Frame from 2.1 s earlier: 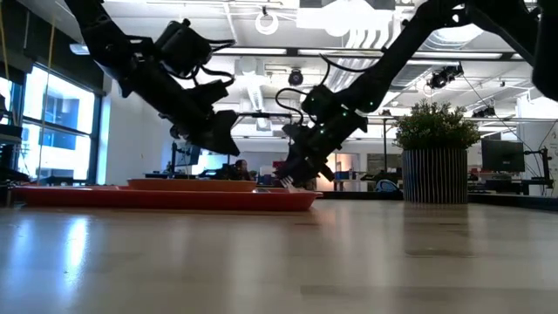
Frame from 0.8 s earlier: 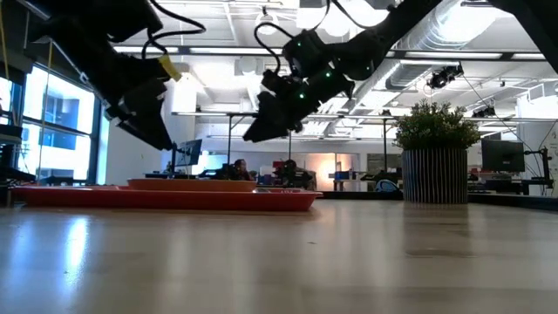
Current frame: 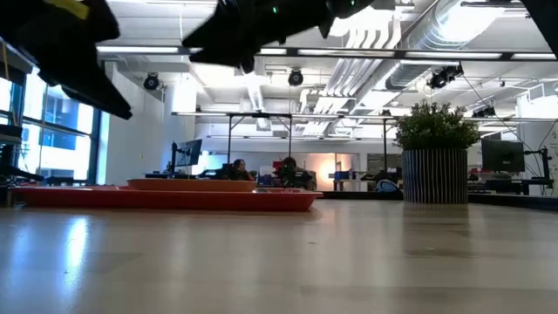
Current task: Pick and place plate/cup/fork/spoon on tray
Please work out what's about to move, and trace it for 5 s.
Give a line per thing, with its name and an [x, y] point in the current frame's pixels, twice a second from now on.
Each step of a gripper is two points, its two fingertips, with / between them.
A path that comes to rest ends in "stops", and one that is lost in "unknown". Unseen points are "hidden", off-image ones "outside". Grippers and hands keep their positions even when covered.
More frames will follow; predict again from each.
orange plate: [192, 186] [192, 186] [192, 186] [192, 186] [192, 186] [192, 186] [192, 186] [195, 186] [200, 187] [207, 187] [212, 187]
yellow-orange cup: hidden hidden hidden hidden hidden hidden [147, 140] [152, 153] [158, 169] [164, 172] [167, 171]
robot's left gripper: [131, 114]/[129, 108] [85, 97]/[58, 75] outside outside outside [149, 65]/[149, 65] [146, 111]/[146, 111] [137, 133]/[137, 133] [137, 159]/[137, 159] [145, 155]/[152, 155] [158, 137]/[168, 138]
robot's right gripper: [184, 44]/[191, 59] outside [160, 20]/[189, 45] [168, 30]/[197, 53] [204, 68]/[230, 79] [247, 126]/[264, 124] [261, 171]/[273, 166] [244, 185]/[254, 184] [273, 187]/[279, 182] [324, 149]/[332, 154] [320, 181]/[333, 190]

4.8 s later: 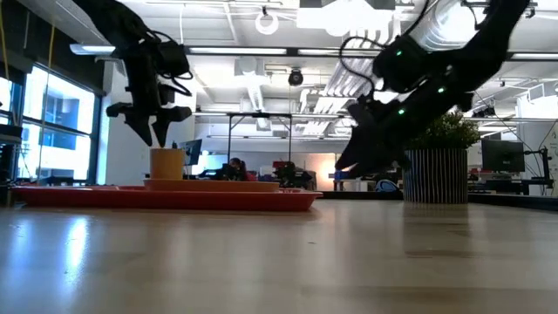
red tray: [167, 198] [167, 198] [169, 198] [172, 199] [172, 199] [181, 200] [218, 203] [254, 207] [274, 209] stops
orange plate: [212, 187] [212, 187] [215, 187] [218, 188] [218, 188] [227, 188] [258, 189] [288, 191] [306, 192] stops
yellow-orange cup: [167, 171] [167, 171] [170, 171] [172, 171] [172, 171] [174, 171] [195, 171] [217, 170] [227, 170] stops
pale fork: [287, 191] [287, 191] [291, 191] [295, 191] [295, 191] [304, 193] hidden hidden hidden hidden hidden
robot's left gripper: [150, 145]/[161, 146] [158, 118]/[166, 120] [136, 155]/[140, 157] [133, 176]/[133, 176] [128, 198]/[128, 198] [142, 199]/[142, 199] [152, 183]/[152, 183] [178, 153]/[178, 153] [214, 120]/[214, 120] [239, 55]/[239, 55] [205, 30]/[205, 30]
robot's right gripper: [334, 168]/[346, 177] [305, 195]/[319, 205] [309, 178]/[320, 184] [301, 174]/[303, 175] [290, 201]/[290, 201] [319, 213]/[319, 213] [379, 220]/[379, 220] [445, 229]/[445, 229] [481, 230]/[481, 230] [369, 42]/[369, 42] [364, 21]/[364, 21]

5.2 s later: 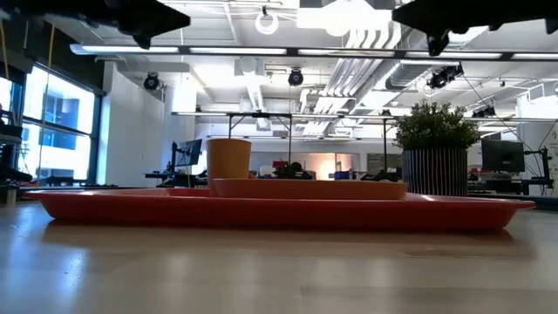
robot's left gripper: [190, 23]/[190, 23] [159, 36]/[159, 36] [143, 47]/[143, 47] [142, 52]/[142, 52] [140, 56]/[140, 56] [143, 74]/[143, 74] [144, 58]/[144, 58] [136, 46]/[136, 45] [141, 74]/[141, 74] stops
robot's right gripper: [389, 16]/[389, 16] [419, 43]/[419, 43] [429, 63]/[429, 63] [429, 71]/[429, 71] [434, 66]/[434, 66] [435, 78]/[435, 78] stops

